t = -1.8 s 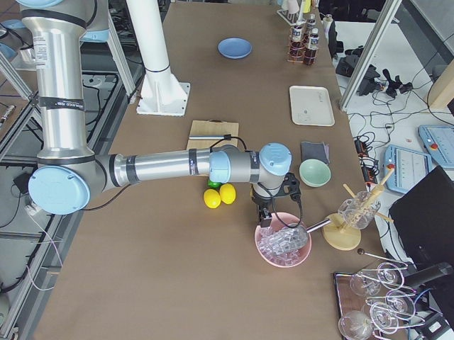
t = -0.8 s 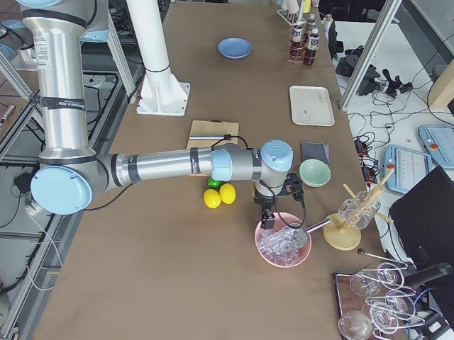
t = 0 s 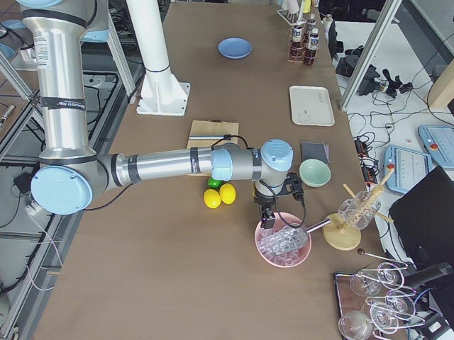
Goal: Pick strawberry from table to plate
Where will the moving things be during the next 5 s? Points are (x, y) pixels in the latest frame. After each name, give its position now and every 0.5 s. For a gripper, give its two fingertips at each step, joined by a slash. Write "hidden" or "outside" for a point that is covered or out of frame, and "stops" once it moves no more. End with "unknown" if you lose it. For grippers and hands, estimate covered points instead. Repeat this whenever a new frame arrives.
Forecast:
robot's left gripper: outside outside outside outside (251, 2)/(249, 6) (249, 23)/(248, 28) (244, 35)/(243, 39) (240, 39)/(239, 42) (239, 40)/(238, 43) stops
robot's right gripper: (257, 203)/(263, 225) (256, 199)/(263, 222) (257, 194)/(265, 217) (257, 189)/(265, 211) (256, 188)/(263, 209) (255, 187)/(261, 208) stops

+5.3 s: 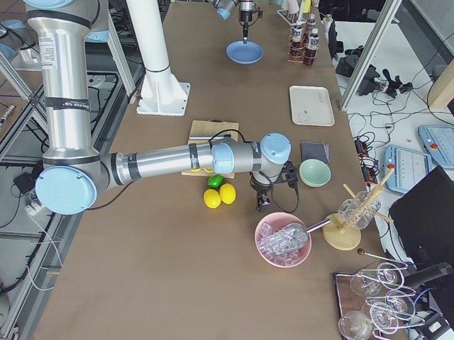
blue plate: (245, 52) (253, 71) (253, 82) (253, 92) (253, 98) stops
robot's left gripper: (243, 44)/(243, 45) (251, 60)/(251, 60) (250, 77)/(250, 77) (251, 85)/(251, 85) (250, 86)/(251, 87) (251, 77)/(253, 80) (254, 54)/(255, 56) (255, 35)/(255, 37) stops
robot's right gripper: (253, 186)/(258, 208) (252, 188)/(257, 210) (252, 189)/(257, 211) (252, 189)/(257, 211) (254, 185)/(259, 206) (263, 164)/(267, 183) (268, 148)/(271, 166) (270, 149)/(273, 165) (270, 151)/(273, 165) (274, 156)/(277, 166) (276, 156)/(277, 161)

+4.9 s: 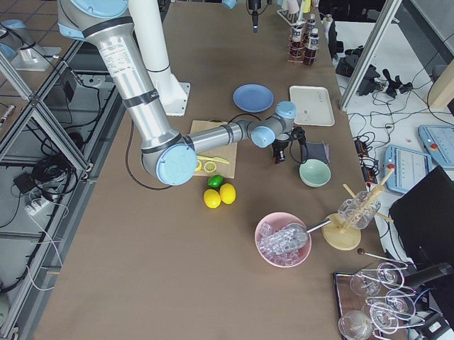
red strawberry: (275, 160) hidden hidden hidden hidden hidden hidden hidden hidden hidden (248, 98)
robot's left gripper: (255, 32)/(255, 34) (254, 32)/(254, 34) (254, 33)/(254, 35) (254, 32)/(254, 35) (254, 32)/(255, 34) (255, 32)/(255, 34) (253, 24)/(253, 26) (256, 13)/(255, 16) outside outside outside
robot's right gripper: (275, 158)/(276, 163) (269, 127)/(270, 132) (251, 100)/(250, 105) (250, 97)/(249, 101) (248, 97)/(248, 101) (249, 92)/(248, 102) (264, 92)/(263, 106) (276, 121)/(279, 138) (278, 166)/(284, 188) (269, 200)/(277, 228) (266, 206)/(273, 235)

